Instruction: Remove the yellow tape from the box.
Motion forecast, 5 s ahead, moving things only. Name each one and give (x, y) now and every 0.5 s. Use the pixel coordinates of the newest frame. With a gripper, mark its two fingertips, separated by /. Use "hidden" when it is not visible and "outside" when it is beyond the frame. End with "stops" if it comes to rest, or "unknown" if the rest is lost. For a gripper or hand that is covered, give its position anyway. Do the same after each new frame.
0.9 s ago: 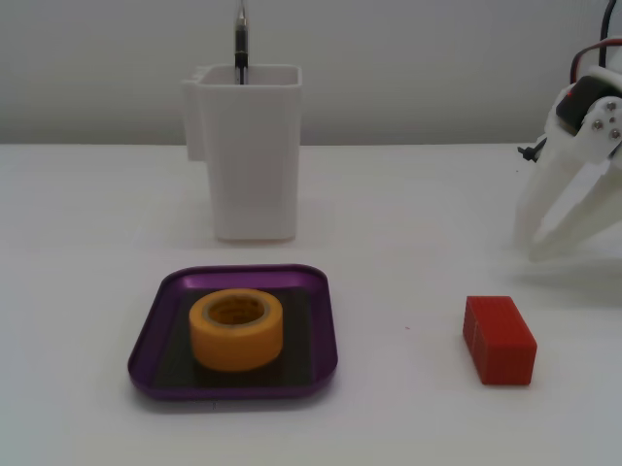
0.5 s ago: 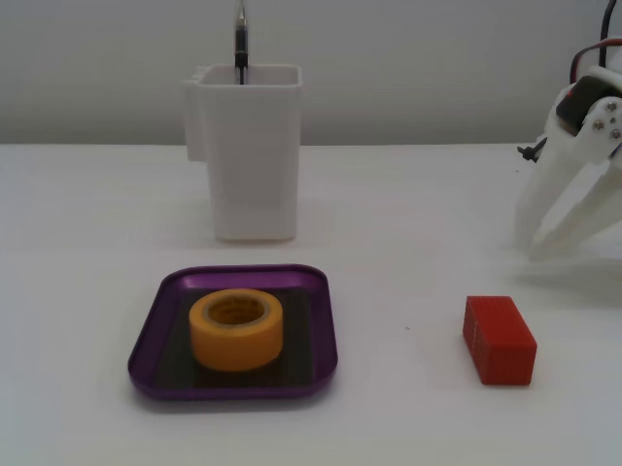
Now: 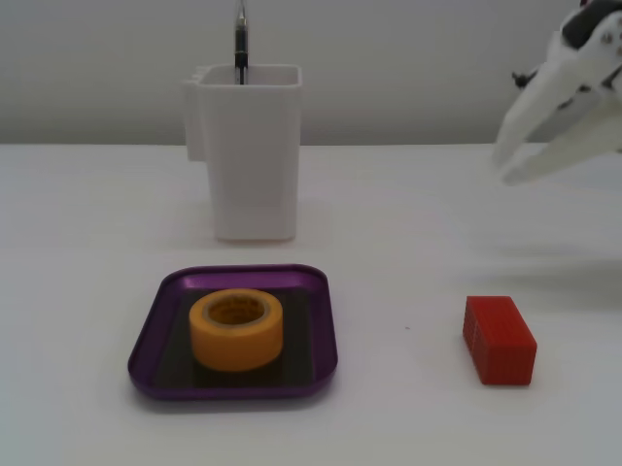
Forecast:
yellow tape roll: (236, 329) (236, 329) (236, 329) (236, 329) (236, 329) (236, 329) (250, 279) (285, 154) (320, 29) (415, 107) (481, 235)
white robot gripper: (496, 165)/(505, 181) (491, 75)/(501, 91) (447, 156)/(489, 166) (363, 207)/(418, 210) (286, 257)/(348, 254) (251, 300)/(315, 299) (262, 274)/(319, 278) (308, 149)/(349, 158) (354, 25)/(379, 39) (434, 102)/(459, 115) (499, 233)/(523, 241)

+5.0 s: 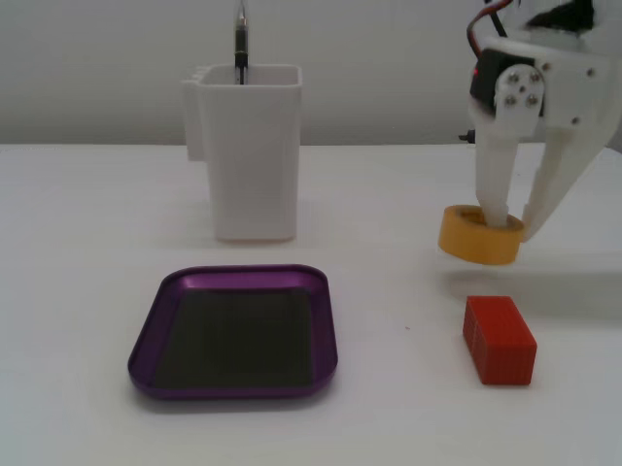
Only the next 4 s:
yellow tape roll: (481, 235) (489, 260) (486, 266) (483, 272) stops
white robot gripper: (499, 233)/(523, 241) (505, 257)/(530, 265) (481, 223)/(517, 232) (456, 189)/(503, 199) (496, 87)/(533, 117) (499, 236)/(537, 260) (516, 251)/(538, 268) (525, 256)/(538, 269) (525, 256)/(538, 269)

